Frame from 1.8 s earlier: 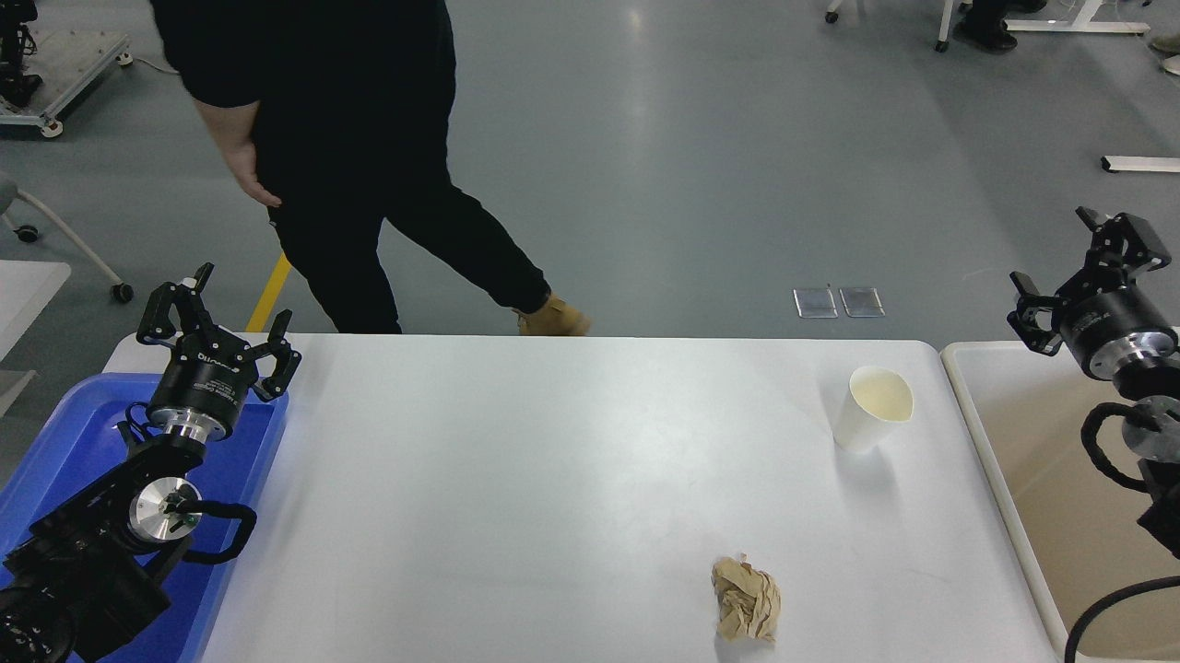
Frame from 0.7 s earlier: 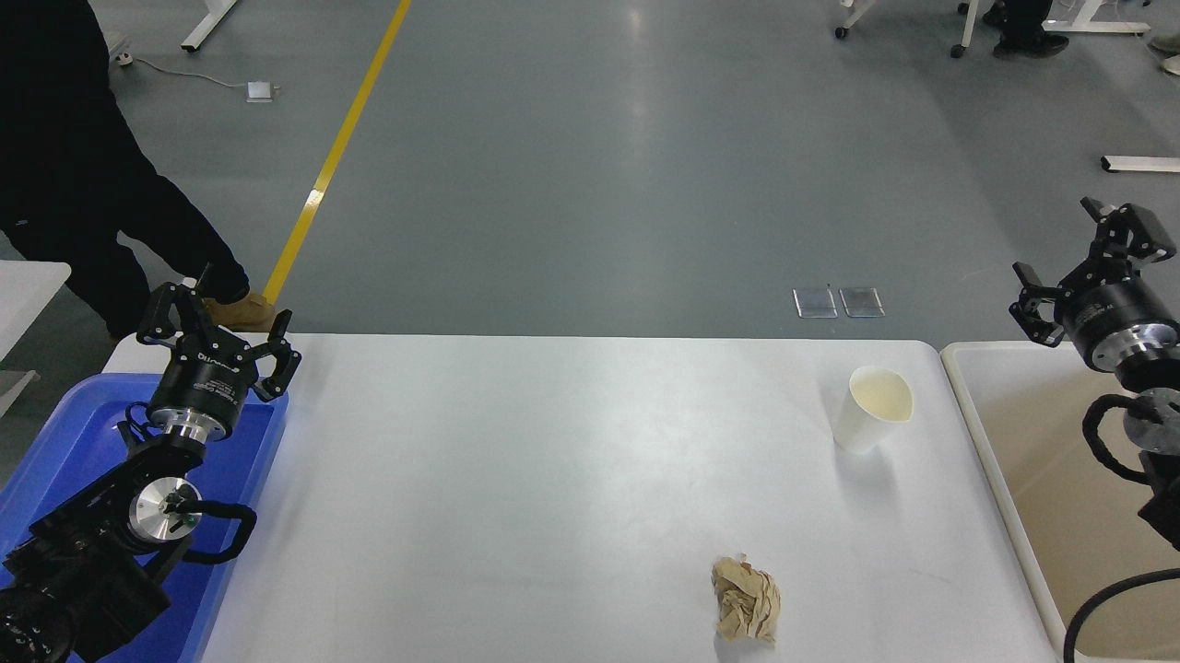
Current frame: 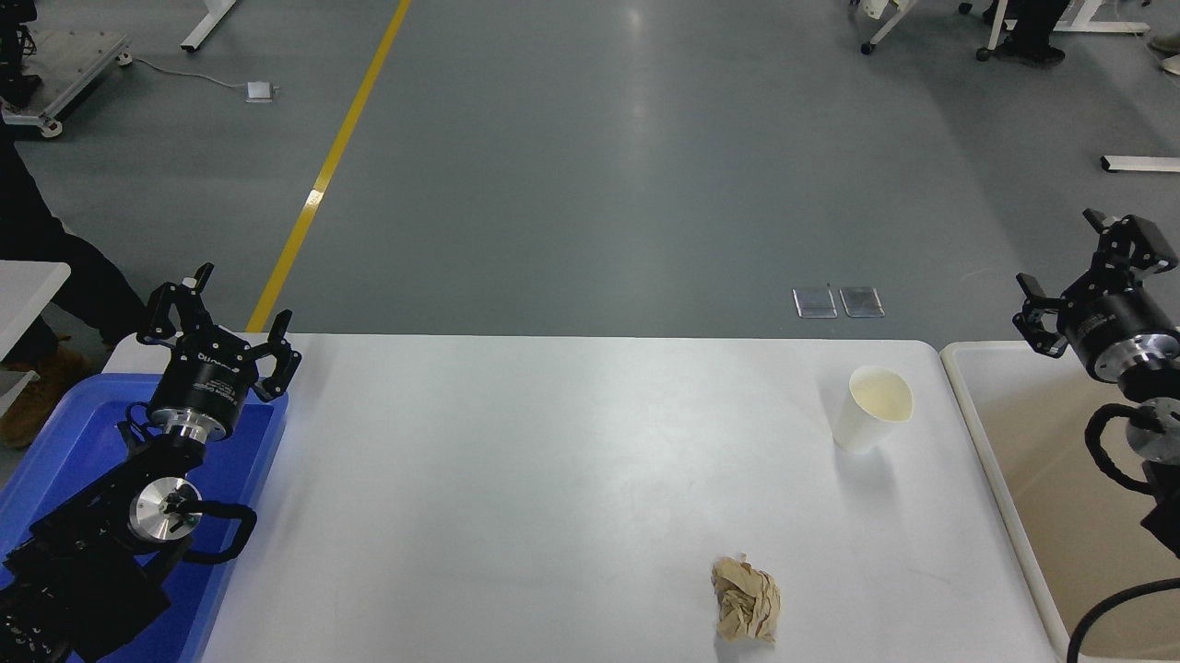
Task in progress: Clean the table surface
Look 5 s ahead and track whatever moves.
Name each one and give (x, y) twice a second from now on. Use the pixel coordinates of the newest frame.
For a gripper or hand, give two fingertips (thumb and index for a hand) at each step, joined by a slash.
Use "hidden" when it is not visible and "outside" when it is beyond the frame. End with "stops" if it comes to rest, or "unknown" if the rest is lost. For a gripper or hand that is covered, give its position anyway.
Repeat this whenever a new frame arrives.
white paper cup: (872, 407) (872, 407) (872, 407) (872, 407) (872, 407) (872, 407) (872, 407) (872, 407) (880, 412) (872, 392) (919, 253)
robot's right gripper: (1098, 206)/(1033, 266) (1099, 205)/(1033, 265) (1013, 218)/(1013, 284) (962, 239)/(1009, 280) (890, 301)/(951, 311) (898, 368)/(960, 372) (873, 391)/(925, 392) (885, 402)/(925, 402) (905, 411)/(905, 411) (894, 397)/(894, 397) (925, 280)/(925, 280)

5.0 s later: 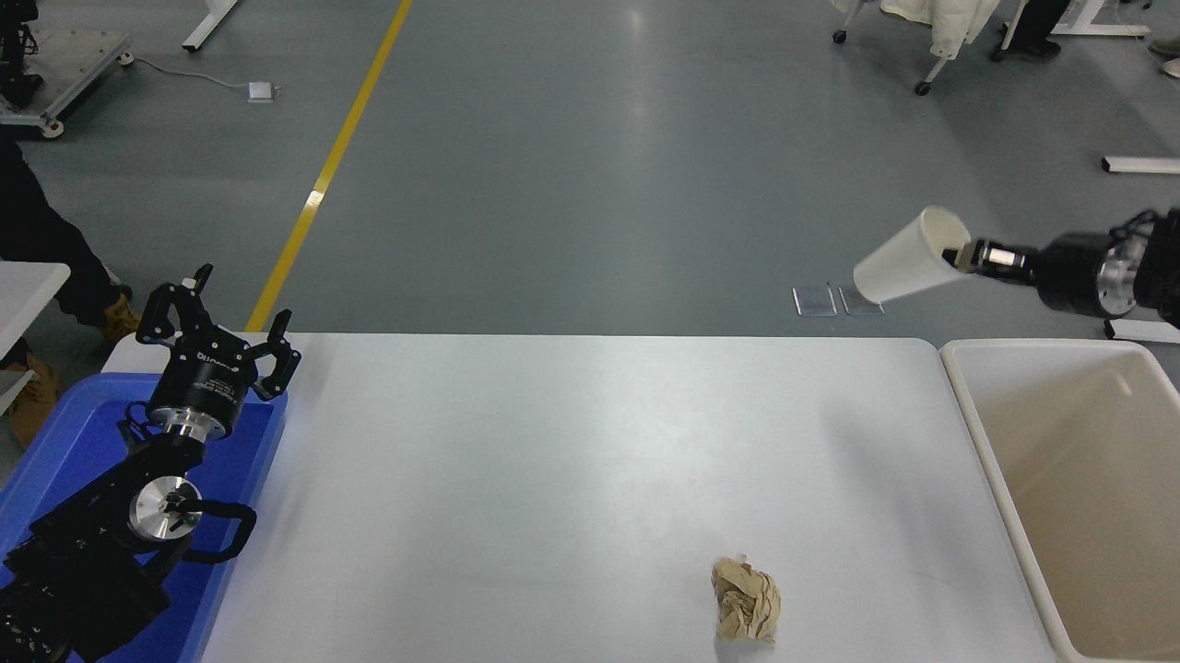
white paper cup: (914, 256) (1098, 134) hidden (1176, 387) (1159, 436) hidden hidden hidden hidden hidden hidden
robot's right gripper: (923, 284)/(923, 284) (1110, 145)/(1110, 145) outside outside outside (1160, 475)/outside (1148, 461)/outside outside outside (1148, 36)/(1051, 110) (1048, 217)/(971, 269)

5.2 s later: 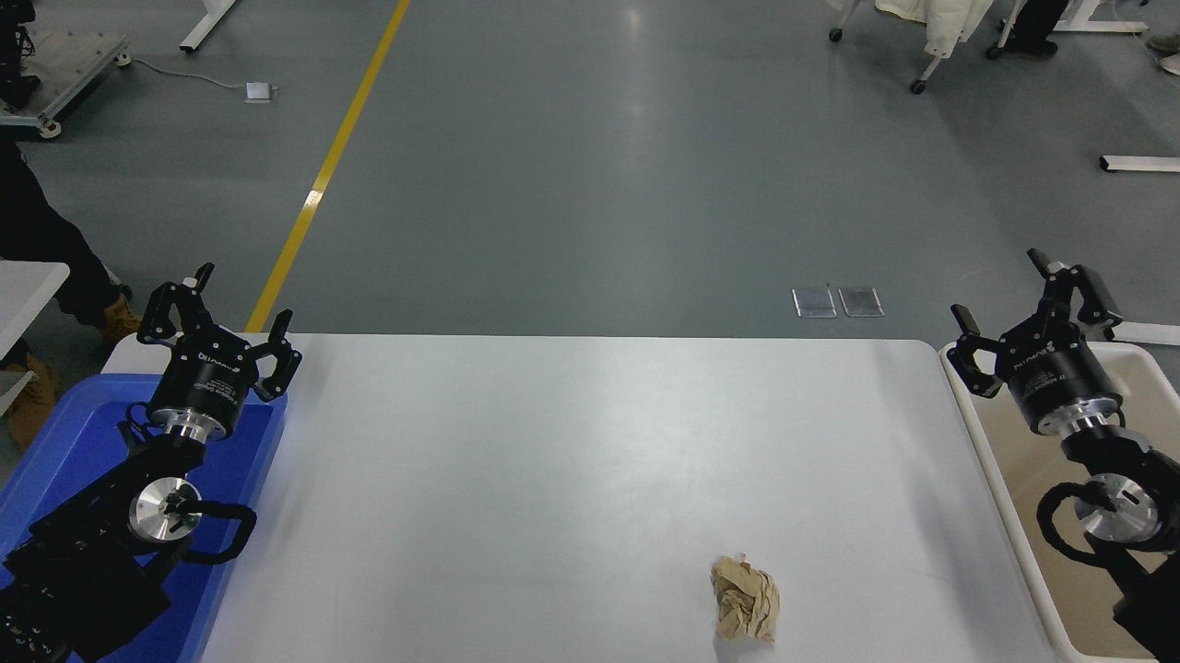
robot's right gripper: (1036, 250)/(963, 300) (1045, 248)/(973, 298) (1052, 223)/(998, 284) (939, 131)/(944, 197) (701, 220)/(760, 225) (657, 408)/(708, 370) (715, 530)/(756, 479) (745, 578)/(786, 531) (756, 569)/(812, 541) (757, 607)/(817, 586) (718, 603)/(778, 587)

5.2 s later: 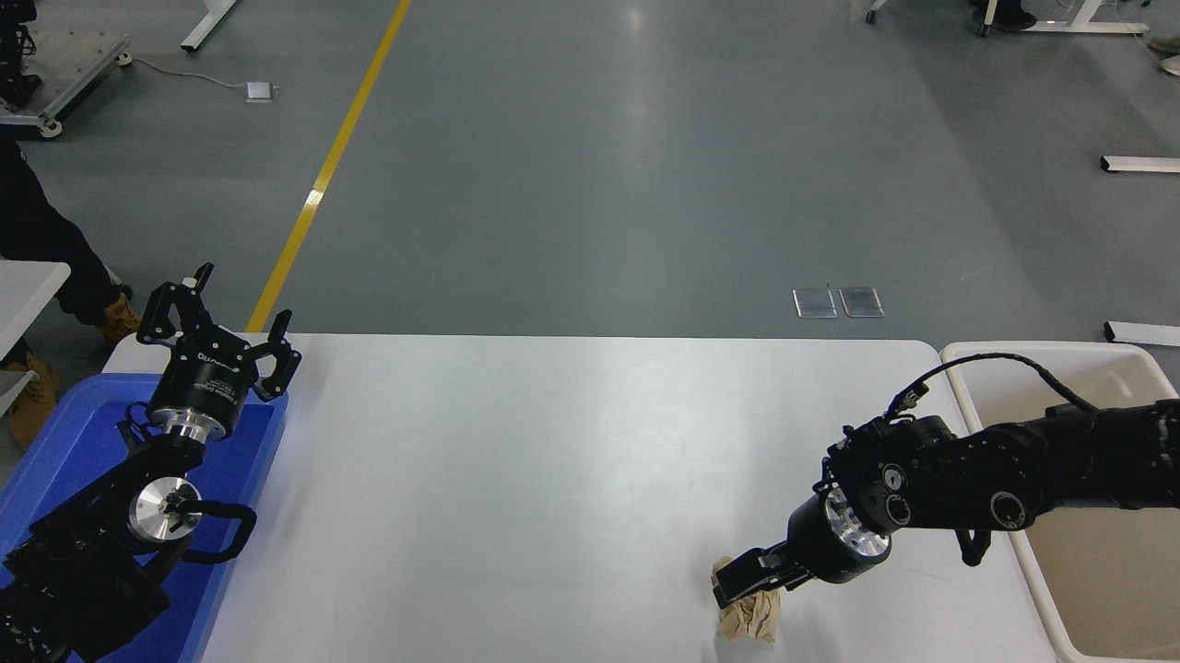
crumpled brown paper: (745, 600) (745, 600) (746, 601) (743, 592) (737, 575) (721, 524) (705, 369) (774, 205) (977, 138) (1155, 202) hidden
robot's right gripper: (715, 603)/(775, 588) (717, 604)/(777, 589) (718, 605)/(775, 591) (719, 609)/(737, 600) (722, 586)/(722, 586) (712, 554)/(712, 554) (671, 391)/(671, 391) (700, 213)/(700, 213) (946, 98)/(946, 98) (1159, 169)/(1159, 169) outside

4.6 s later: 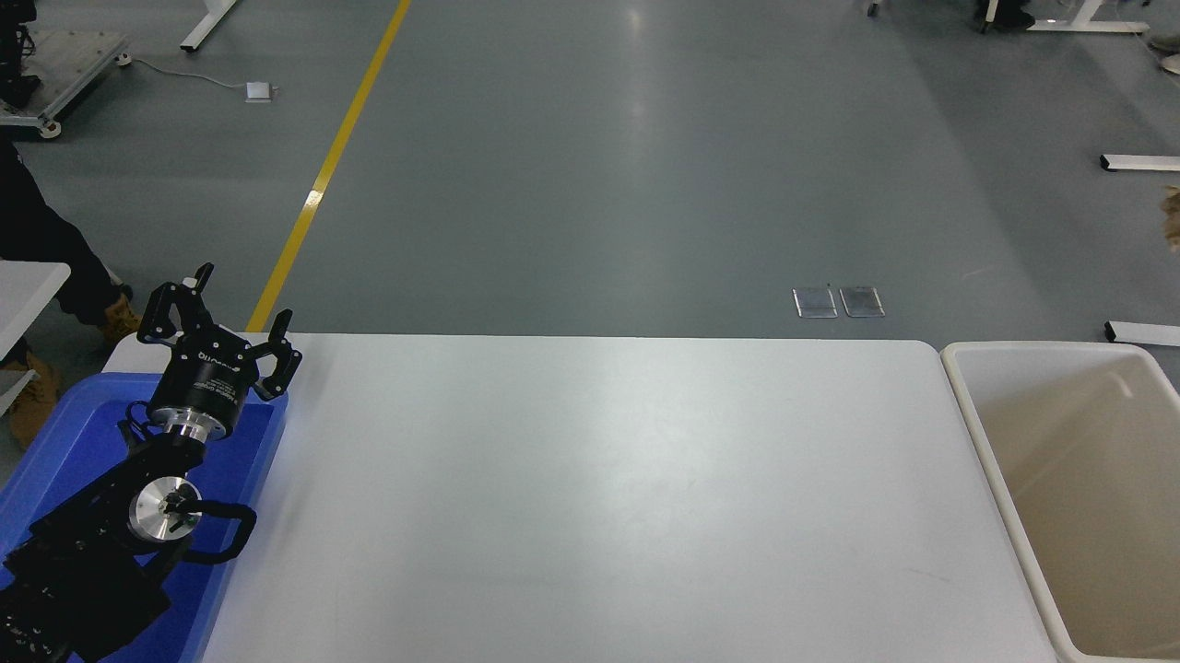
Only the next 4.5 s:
crumpled brown paper: (1174, 217) hidden (1169, 442) (1132, 479) hidden hidden hidden hidden hidden hidden
human hand: outside outside outside outside outside outside (146, 83)/(140, 105) (187, 72)/(183, 89) (194, 101)/(185, 118) (225, 94)/(215, 113)
robot's right gripper: outside outside outside (1121, 452)/(1142, 478) (1109, 446)/(1158, 505) (1132, 391)/(1175, 453) outside outside/(1092, 72) (1040, 91)/(983, 161) (998, 168)/(942, 228)

